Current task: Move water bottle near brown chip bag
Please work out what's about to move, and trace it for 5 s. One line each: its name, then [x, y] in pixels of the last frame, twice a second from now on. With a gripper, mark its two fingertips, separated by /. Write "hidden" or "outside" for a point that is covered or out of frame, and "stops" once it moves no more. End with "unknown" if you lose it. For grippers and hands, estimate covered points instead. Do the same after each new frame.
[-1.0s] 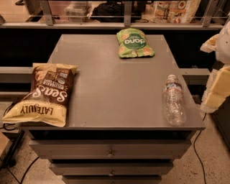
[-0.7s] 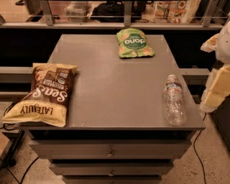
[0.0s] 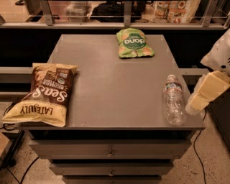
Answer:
clear plastic water bottle: [174, 101] [174, 101] [174, 101] [174, 101] [174, 101] [174, 100] [173, 98] [174, 92] [174, 75] [167, 73] [149, 79]
robot gripper with tan fingers: [191, 111]/[191, 101] [185, 110]/[186, 99] [171, 107]/[174, 97] [164, 106]/[167, 96] [162, 109]/[165, 97] [159, 109]/[163, 98] [160, 106]/[165, 97] [164, 95]/[168, 90] [166, 78]/[170, 72] [158, 77]/[162, 70] [141, 82]/[145, 76]

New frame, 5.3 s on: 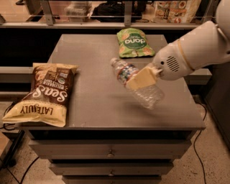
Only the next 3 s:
clear plastic water bottle: [137, 83] [121, 85] [116, 86] [101, 86] [91, 87] [84, 89] [81, 90]
robot gripper with tan fingers: [129, 86]/[133, 79] [113, 86]/[117, 80] [107, 87]/[111, 80] [93, 86]/[97, 80] [83, 87]/[87, 80] [74, 87]/[80, 80] [66, 86]/[75, 77]

